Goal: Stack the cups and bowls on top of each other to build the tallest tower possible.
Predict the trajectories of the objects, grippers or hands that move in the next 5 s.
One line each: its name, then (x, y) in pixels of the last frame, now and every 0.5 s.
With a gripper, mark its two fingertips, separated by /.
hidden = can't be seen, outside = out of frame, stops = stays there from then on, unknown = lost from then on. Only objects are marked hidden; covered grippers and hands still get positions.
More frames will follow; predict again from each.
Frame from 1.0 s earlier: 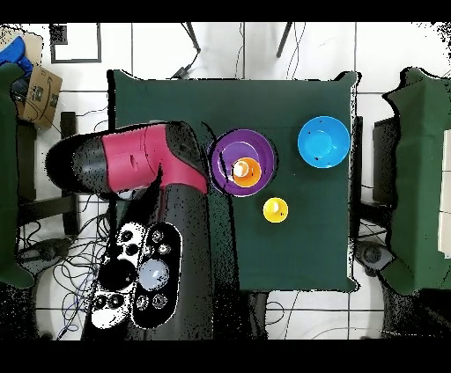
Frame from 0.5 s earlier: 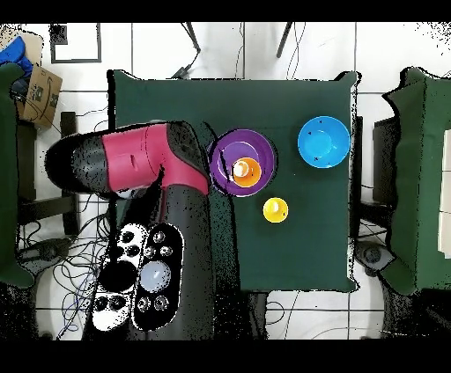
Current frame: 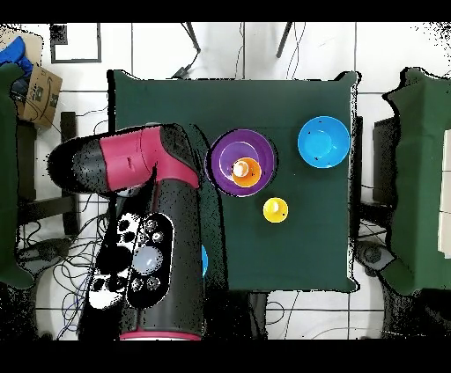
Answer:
gripper: (163, 162)/(177, 169) (163, 160)/(176, 166) (172, 160)/(184, 166) (174, 168)/(185, 174) (169, 166)/(180, 172) (169, 159)/(180, 166) (169, 159)/(180, 166) (167, 162)/(178, 169) (166, 172)/(177, 179) (167, 180)/(178, 188) (170, 184)/(180, 192)

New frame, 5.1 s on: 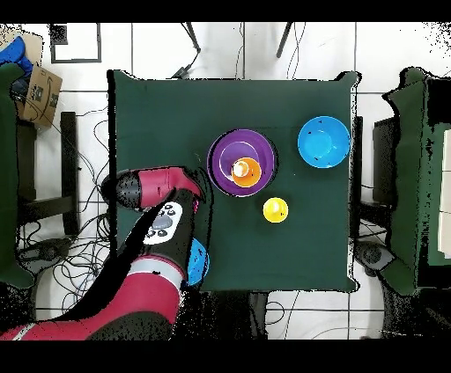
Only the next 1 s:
gripper: (171, 185)/(181, 192) (172, 189)/(182, 196) (171, 195)/(180, 202)

